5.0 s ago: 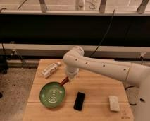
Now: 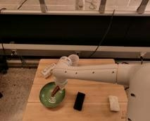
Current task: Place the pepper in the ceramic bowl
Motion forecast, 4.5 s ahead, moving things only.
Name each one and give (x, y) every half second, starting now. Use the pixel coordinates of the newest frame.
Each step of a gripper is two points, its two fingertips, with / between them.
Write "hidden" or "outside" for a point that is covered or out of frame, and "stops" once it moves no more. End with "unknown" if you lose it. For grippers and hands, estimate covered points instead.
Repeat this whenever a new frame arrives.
dark red pepper: (56, 91) (56, 91) (55, 92) (55, 92) (55, 92) (55, 93) (55, 93) (55, 93) (54, 93) (54, 94)
white robot gripper: (56, 86)/(61, 90) (56, 86)/(61, 90) (56, 86)/(61, 91) (56, 87)/(60, 91) (56, 87)/(60, 92) (56, 87)/(60, 92) (56, 87)/(60, 92) (55, 87)/(61, 92) (54, 87)/(60, 92) (53, 88)/(60, 93)

